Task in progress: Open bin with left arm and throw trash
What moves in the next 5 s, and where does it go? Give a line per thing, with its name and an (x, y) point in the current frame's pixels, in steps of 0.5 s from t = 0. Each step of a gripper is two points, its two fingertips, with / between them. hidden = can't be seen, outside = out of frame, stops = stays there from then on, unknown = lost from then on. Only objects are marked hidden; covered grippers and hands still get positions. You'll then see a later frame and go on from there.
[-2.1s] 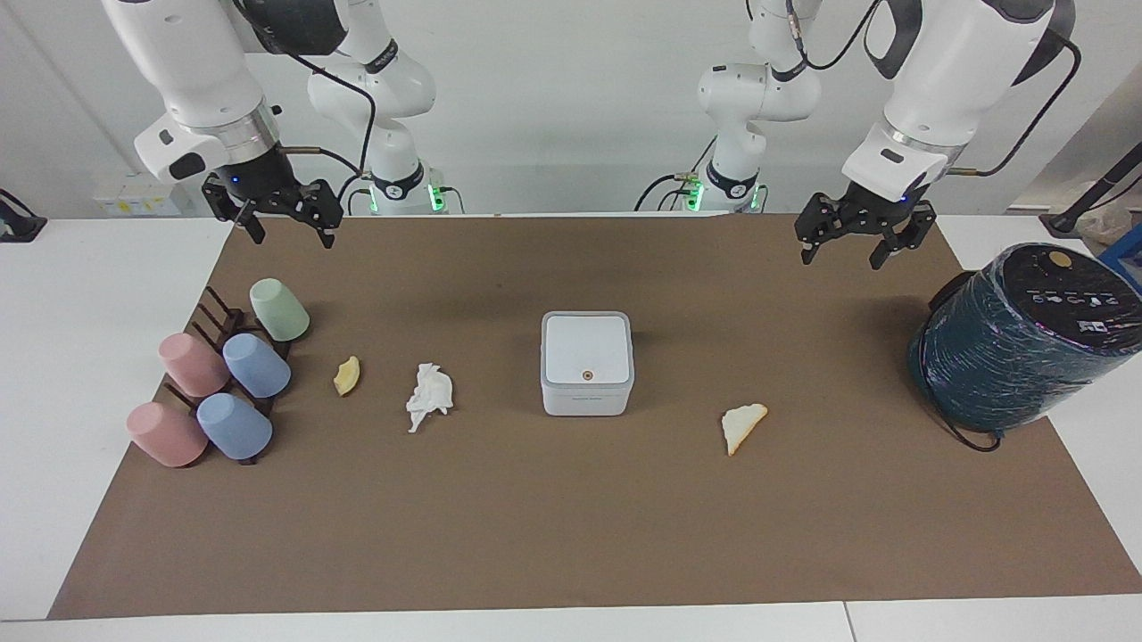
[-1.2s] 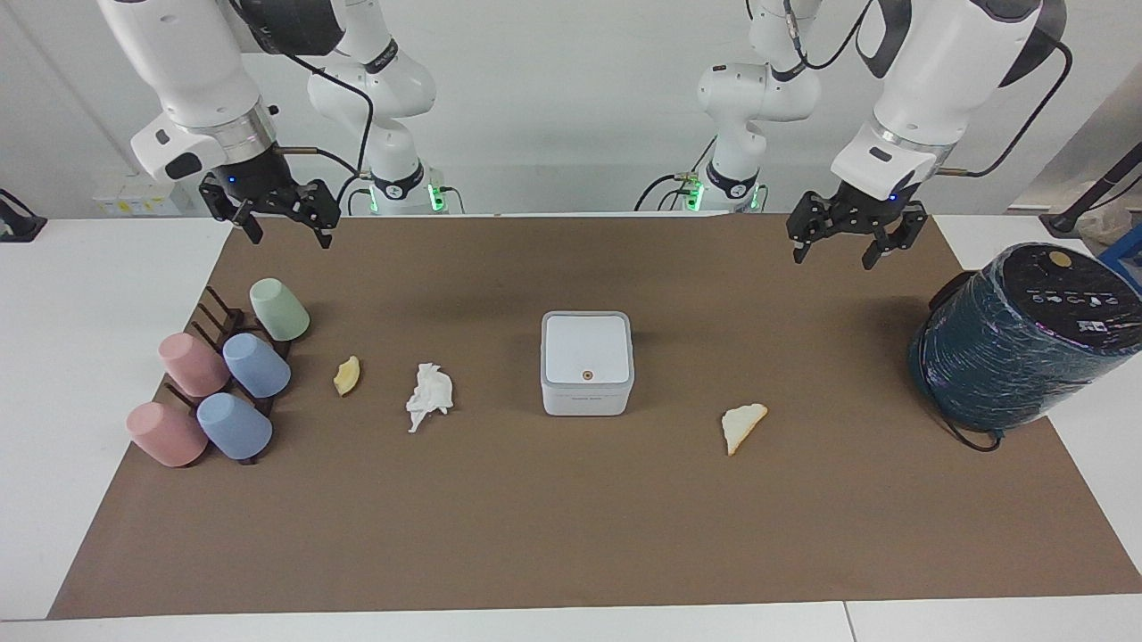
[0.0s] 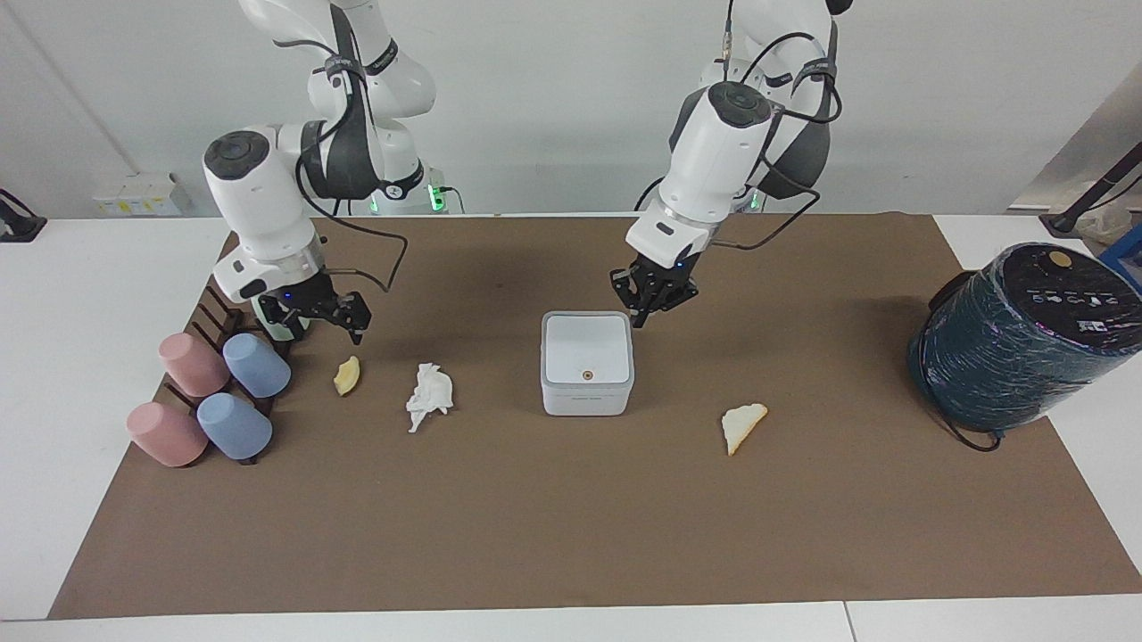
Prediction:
small yellow food scrap: (348, 374) (348, 374) (347, 375) (346, 377) (372, 376) (414, 371) (499, 348) (537, 342) (542, 342) (535, 344) hidden
robot's left gripper: (635, 325)/(636, 326) (601, 359)/(601, 359) (586, 366)/(587, 366) (629, 343)/(630, 343) (719, 340)/(722, 340) (740, 376)/(780, 374) (725, 413)/(778, 409) (725, 425)/(776, 436) (724, 420)/(757, 429) (735, 418)/(755, 424) (751, 410)/(756, 412)
robot's right gripper: (302, 338)/(355, 342) (313, 371)/(362, 376) (322, 372)/(367, 376) (343, 376)/(351, 377) (347, 383)/(351, 383) (414, 367)/(418, 367) (495, 346)/(499, 346) (537, 339)/(540, 339) (540, 344)/(566, 343) (534, 341)/(576, 339) (550, 331)/(597, 329)

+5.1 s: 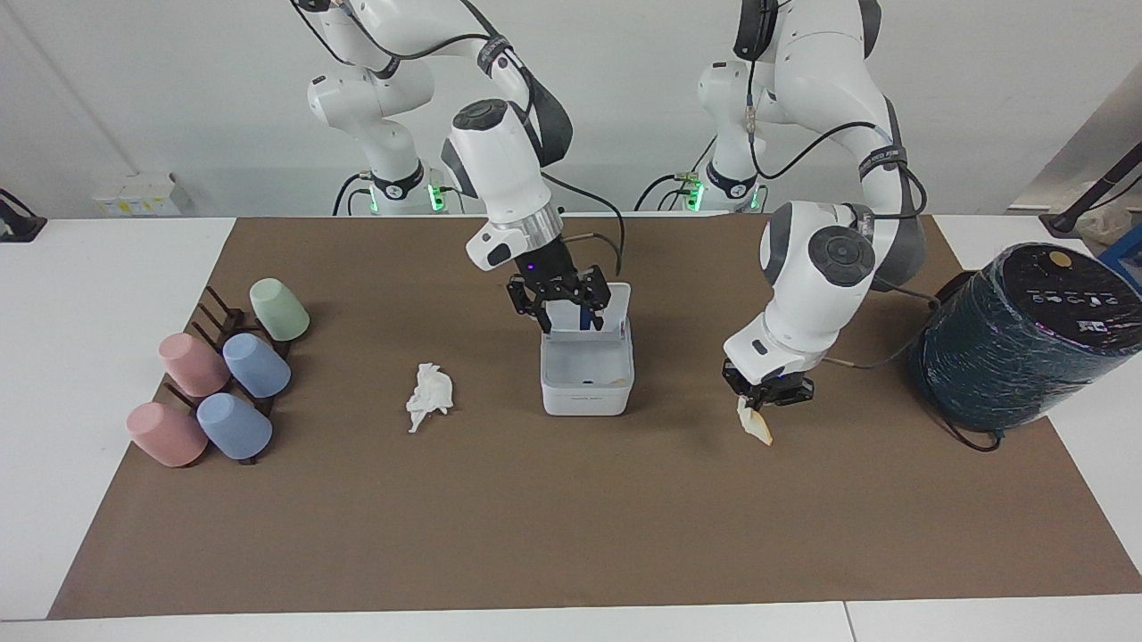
triangular bread piece: (753, 419) (711, 402) (615, 358) (600, 347) (606, 373) (607, 374) (607, 374) (607, 374) hidden hidden hidden
crumpled white tissue: (428, 394) (428, 394) (428, 394) (428, 394) (425, 399) (449, 385) (506, 363) (553, 366) (603, 371) stops
robot's left gripper: (751, 408)/(756, 409) (691, 386)/(696, 387) (608, 347)/(613, 347) (585, 335)/(604, 335) (583, 323)/(638, 322) (714, 306)/(773, 301) (834, 250)/(897, 249) (815, 233)/(880, 234) stops
robot's right gripper: (550, 331)/(597, 329) (492, 359)/(543, 357) (415, 389)/(465, 387) (404, 396)/(450, 389) (423, 401)/(441, 398) (452, 385)/(454, 384) (527, 363)/(533, 362) (589, 345)/(608, 343) (565, 342)/(615, 338) (478, 315)/(532, 312) (350, 270)/(407, 267)

